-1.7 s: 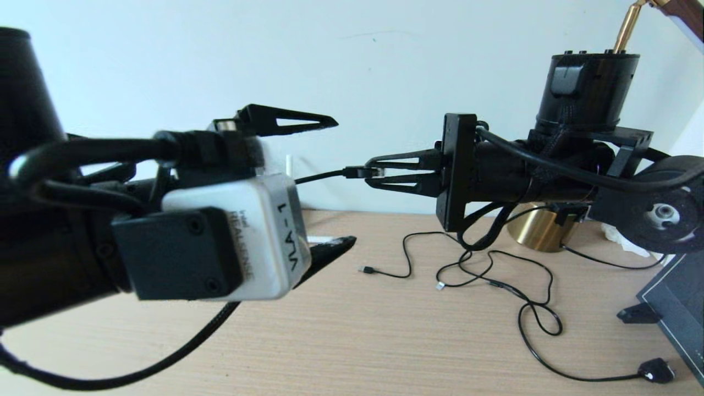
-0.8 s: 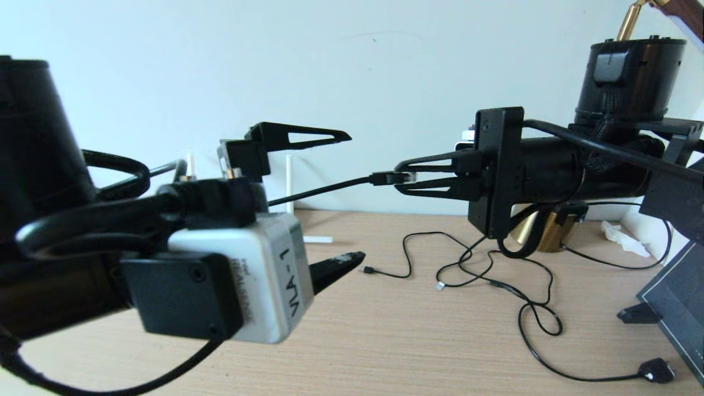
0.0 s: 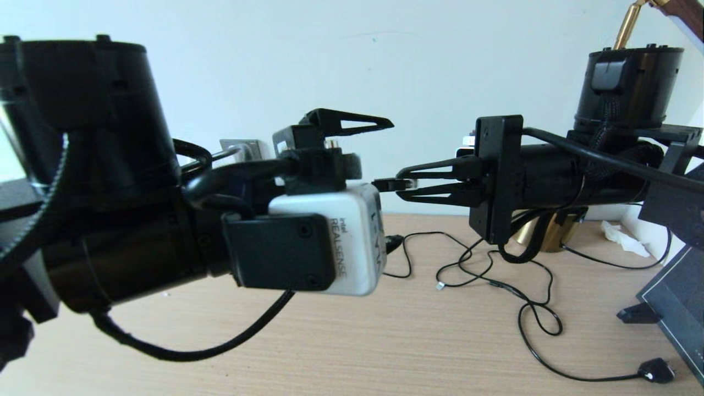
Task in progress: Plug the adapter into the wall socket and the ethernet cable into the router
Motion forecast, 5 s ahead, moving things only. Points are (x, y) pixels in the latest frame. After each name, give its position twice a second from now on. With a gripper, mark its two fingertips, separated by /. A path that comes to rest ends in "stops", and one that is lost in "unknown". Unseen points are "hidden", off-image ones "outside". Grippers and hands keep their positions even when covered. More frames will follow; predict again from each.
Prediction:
black ethernet cable: (319, 196) (324, 195) (324, 199) (324, 202) (324, 202) (324, 203) (324, 205) (322, 206) (322, 207) (320, 210) (319, 213)
robot's left gripper: (382, 119)/(394, 227) (378, 131)/(388, 235) (372, 127)/(384, 232) (372, 126)/(384, 230) (375, 155)/(382, 216) (379, 186)/(379, 194) (378, 192)/(378, 199) (377, 193)/(378, 201) (378, 184)/(381, 218) (375, 160)/(382, 237) (373, 146)/(383, 240)
robot's right gripper: (401, 173)/(401, 183) (405, 173)/(405, 183) (407, 179)/(407, 189) (402, 183)/(402, 193) (401, 185)/(401, 195) (401, 185)/(401, 195) (400, 187)/(400, 197) (399, 186)/(400, 196) (399, 186)/(400, 195) (398, 190)/(398, 199) (395, 195)/(395, 205)

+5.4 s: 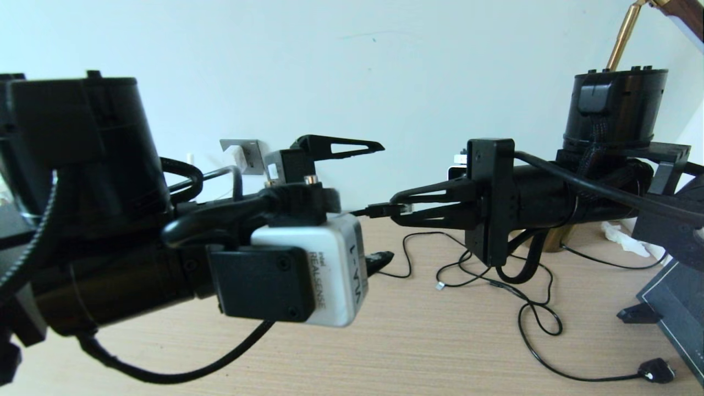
black ethernet cable: (317, 217) (314, 219) (284, 221) (251, 224) (177, 223) (110, 242) (90, 254) (107, 264) (123, 274) (134, 281) (134, 281)
robot's left gripper: (373, 142)/(384, 243) (375, 174)/(380, 224) (377, 199)/(378, 205) (370, 209)/(371, 215) (265, 183)/(267, 187) (162, 188)/(166, 192) (122, 239)/(126, 241) (148, 248)/(152, 249) (186, 246)/(190, 246) (201, 265)/(205, 266) (213, 280)/(216, 281)
robot's right gripper: (394, 198)/(395, 208) (394, 198)/(395, 208) (394, 198)/(395, 209) (400, 170)/(402, 236) (495, 191)/(498, 240) (619, 286)/(672, 284) outside outside outside outside outside

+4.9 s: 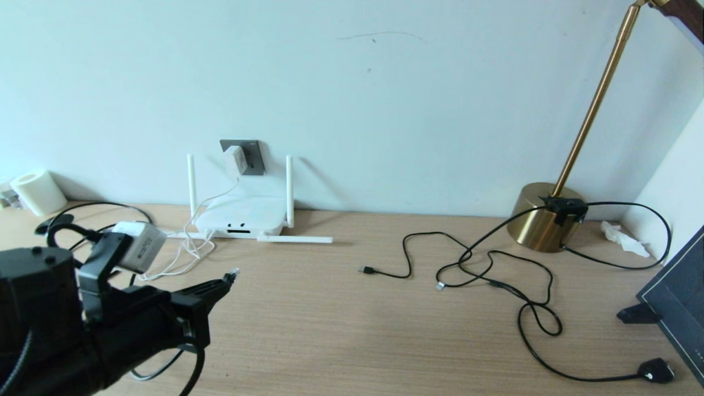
black ethernet cable: (134, 282) (135, 281) (133, 286) (118, 273) (104, 261) (101, 244) (102, 238) (104, 239) (108, 236) (114, 234) (115, 231)
robot's left gripper: (213, 279)/(216, 279) (215, 288)/(218, 288) (213, 293)/(216, 294) (201, 283)/(205, 283) (188, 258)/(192, 258) (202, 224)/(205, 224) (213, 213)/(217, 213) (210, 223)/(213, 223) (218, 215)/(221, 215) (225, 205)/(228, 205) (228, 206)/(231, 206)

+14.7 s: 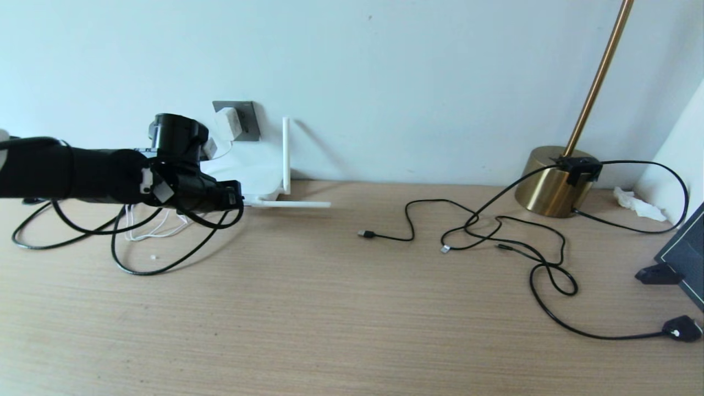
robot's left gripper: (224, 202)/(227, 202) (227, 201)/(229, 201) (227, 201)/(230, 201) (223, 204)/(226, 204) (214, 204)/(217, 203) stops

